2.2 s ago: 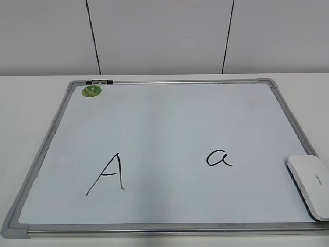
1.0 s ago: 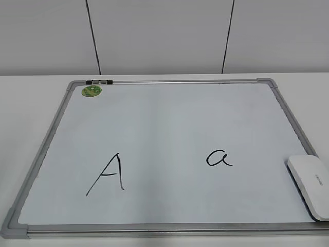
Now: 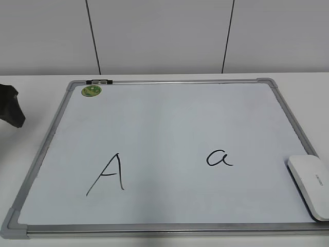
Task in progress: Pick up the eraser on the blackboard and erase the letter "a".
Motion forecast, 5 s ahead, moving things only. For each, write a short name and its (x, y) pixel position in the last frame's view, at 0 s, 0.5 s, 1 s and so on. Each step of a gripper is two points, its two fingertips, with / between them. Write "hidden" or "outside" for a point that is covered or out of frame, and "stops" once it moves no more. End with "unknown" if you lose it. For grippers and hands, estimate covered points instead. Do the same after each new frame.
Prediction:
robot's left gripper: outside/(21, 121) (18, 125)/(40, 124) (30, 131)/(48, 129) (33, 135)/(49, 133) (34, 133)/(50, 131) (34, 132)/(47, 130) (37, 140)/(50, 138) (39, 141)/(49, 139) (44, 140)/(46, 139) stops

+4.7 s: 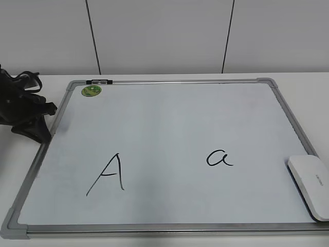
white eraser: (312, 187) (312, 187) (312, 187) (312, 187) (312, 187) (312, 187) (313, 186) (308, 161) (263, 139) (250, 149) (234, 157)
robot's right gripper: outside outside outside (320, 182)/outside (304, 187)/outside (301, 191)/outside (303, 189)/outside (300, 165)/(328, 164) (250, 141)/(274, 136) (232, 155)/(252, 146) (224, 163)/(243, 151)

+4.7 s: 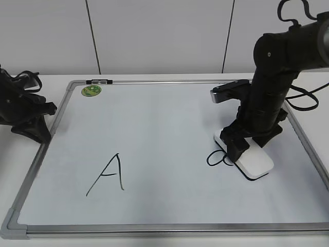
white eraser: (244, 154) (227, 160) (215, 164) (218, 164) (232, 161) (257, 154) (271, 144) (285, 134) (300, 124) (296, 127) (293, 130)
robot's right gripper: (231, 158)/(250, 149) (210, 171)/(228, 157) (204, 176)/(220, 160) (207, 174)/(225, 159) (226, 167)/(245, 155) (244, 159)/(265, 149) (259, 126)/(283, 118) (298, 110)/(325, 109) (286, 125)/(311, 125) (279, 125)/(302, 125) (280, 131)/(303, 131)

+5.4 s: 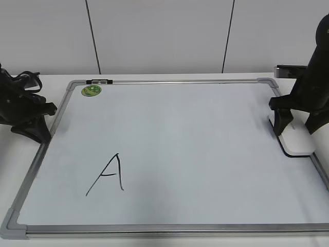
robot's left gripper: (44, 140)/(45, 140) (40, 141)/(48, 140) (29, 113)/(46, 111) (1, 58)/(21, 55) outside outside outside outside outside outside outside
robot's right gripper: (278, 133)/(303, 133) (279, 112)/(306, 111) (288, 81)/(316, 81) outside outside outside outside outside outside outside outside

